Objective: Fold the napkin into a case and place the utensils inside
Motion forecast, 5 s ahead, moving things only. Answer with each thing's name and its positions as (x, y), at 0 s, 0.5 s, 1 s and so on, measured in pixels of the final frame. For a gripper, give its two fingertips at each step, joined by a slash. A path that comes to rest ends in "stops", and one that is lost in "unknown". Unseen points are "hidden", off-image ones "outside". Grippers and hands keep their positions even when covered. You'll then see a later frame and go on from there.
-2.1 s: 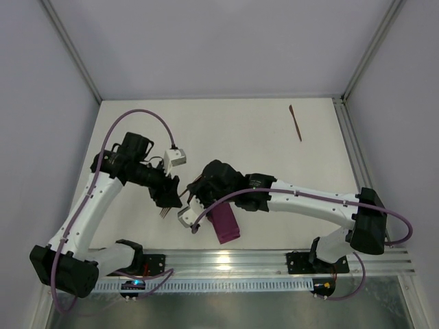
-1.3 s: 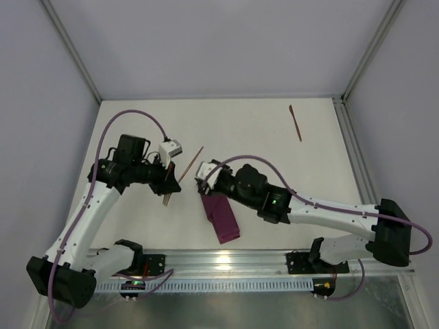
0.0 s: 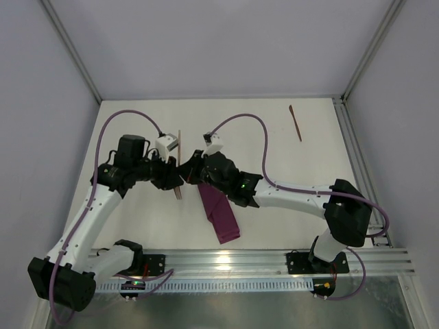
copper fork: (179, 165) (192, 172) (223, 200) (232, 225) (229, 228) (228, 218) (224, 209) (222, 203) stops
robot's left gripper: (180, 180)/(184, 182) (180, 181)/(187, 187) (180, 173)/(188, 181) (193, 175)/(202, 182) (196, 180)/(201, 183) (199, 182)/(200, 182) (199, 182)/(199, 182) (199, 182)/(199, 182) (199, 181)/(199, 181) (195, 172)/(201, 178) (194, 162)/(201, 169)
robot's right gripper: (177, 169)/(177, 169) (188, 176)/(188, 176) (226, 202)/(226, 202) (236, 234)/(236, 234) (231, 232)/(231, 232) (230, 223)/(230, 223) (226, 214)/(226, 214) (224, 206)/(224, 206) (222, 202)/(230, 199) (278, 139)/(295, 142) (290, 130)/(305, 131)

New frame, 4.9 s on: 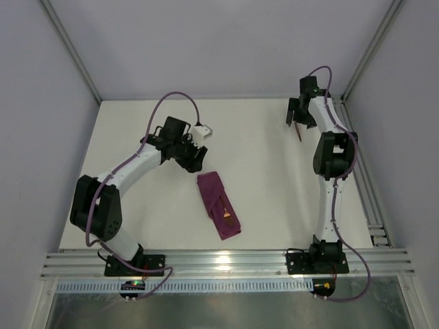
copper knife: (296, 123) (300, 123) (293, 132) (250, 101) (207, 102) (199, 100) (199, 100) (203, 108) (201, 137) (182, 170) hidden
robot's left gripper: (194, 162)/(202, 169) (193, 164)/(200, 171) (194, 160)/(201, 168) (196, 159)/(203, 169) (199, 143)/(206, 155) (201, 144)/(205, 150) (201, 142)/(203, 144) (202, 143)/(202, 143) (185, 162)/(185, 162) (164, 171)/(164, 171) (166, 174)/(166, 174)
robot's right gripper: (289, 127)/(305, 128) (299, 135)/(300, 135) (295, 148)/(295, 148) (252, 123)/(252, 123) (200, 130)/(200, 130) (196, 131)/(196, 131) (197, 132)/(197, 132) (196, 133)/(197, 133) (217, 153)/(227, 142) (217, 130)/(230, 119) (193, 164)/(197, 153)

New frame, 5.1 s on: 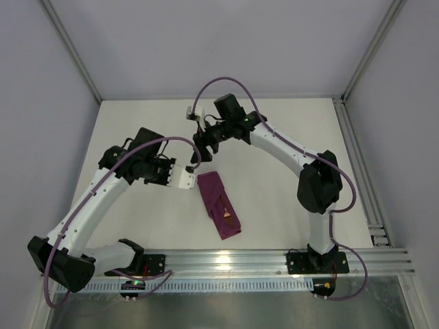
copper knife: hidden hidden hidden (200, 177) (219, 179) (231, 217) (231, 220) (231, 222) (227, 222) (221, 218) (216, 213)
robot's left gripper: (166, 174)/(166, 174) (167, 177)/(167, 177) (166, 177)/(166, 177) (167, 162)/(167, 179) (164, 155)/(173, 170) (184, 169)/(191, 178) (193, 168)/(200, 177) (194, 175)/(199, 180) (195, 181)/(197, 183) stops
robot's right gripper: (191, 163)/(193, 152) (185, 187)/(181, 177) (182, 186)/(181, 184) (193, 179)/(193, 179) (216, 178)/(216, 178) (228, 213)/(228, 213) (230, 218)/(230, 218) (229, 220)/(229, 220) (226, 220)/(226, 220) (218, 210)/(218, 210) (214, 207)/(214, 207)

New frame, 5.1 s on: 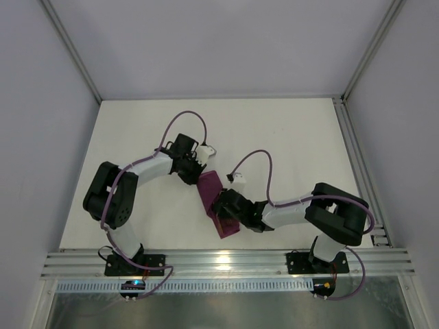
purple folded napkin: (217, 204) (217, 204) (217, 204) (214, 202) (219, 182) (225, 160) (232, 138) stops
copper fork: (222, 201) (222, 201) (222, 201) (218, 198) (223, 179) (229, 158) (235, 136) hidden hidden hidden hidden
copper knife: (216, 212) (216, 212) (215, 212) (212, 209) (215, 189) (220, 165) (225, 141) stops
robot's left gripper: (196, 181)/(197, 183) (196, 181)/(197, 183) (195, 179)/(198, 183) (185, 169)/(191, 173) (170, 159)/(176, 163) (167, 159)/(173, 163) (157, 158)/(164, 161) stops
robot's right gripper: (213, 206)/(213, 206) (213, 208)/(221, 207) (203, 196)/(215, 191) (207, 202)/(215, 197) (204, 177)/(211, 174) (208, 149)/(216, 147) (223, 135)/(232, 134) (222, 130)/(232, 128) (216, 152)/(224, 148) (223, 155)/(230, 150) (220, 155)/(226, 150)

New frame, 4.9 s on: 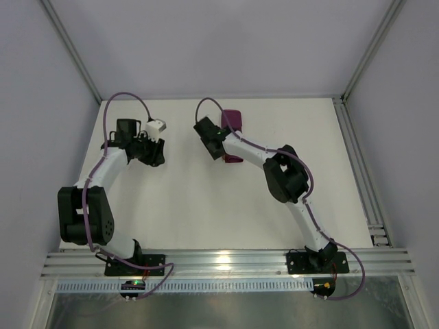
copper knife: (226, 140) hidden hidden hidden hidden hidden hidden hidden hidden (236, 140) (236, 140)
robot's right gripper: (220, 155)/(227, 150) (223, 156)/(229, 152) (225, 154)/(231, 150) (229, 152)/(234, 148) (233, 155)/(237, 153) (232, 150)/(236, 148) (233, 151)/(238, 149) (235, 153)/(238, 151) (236, 155)/(239, 154) (237, 153)/(238, 153) (235, 153)/(236, 153)

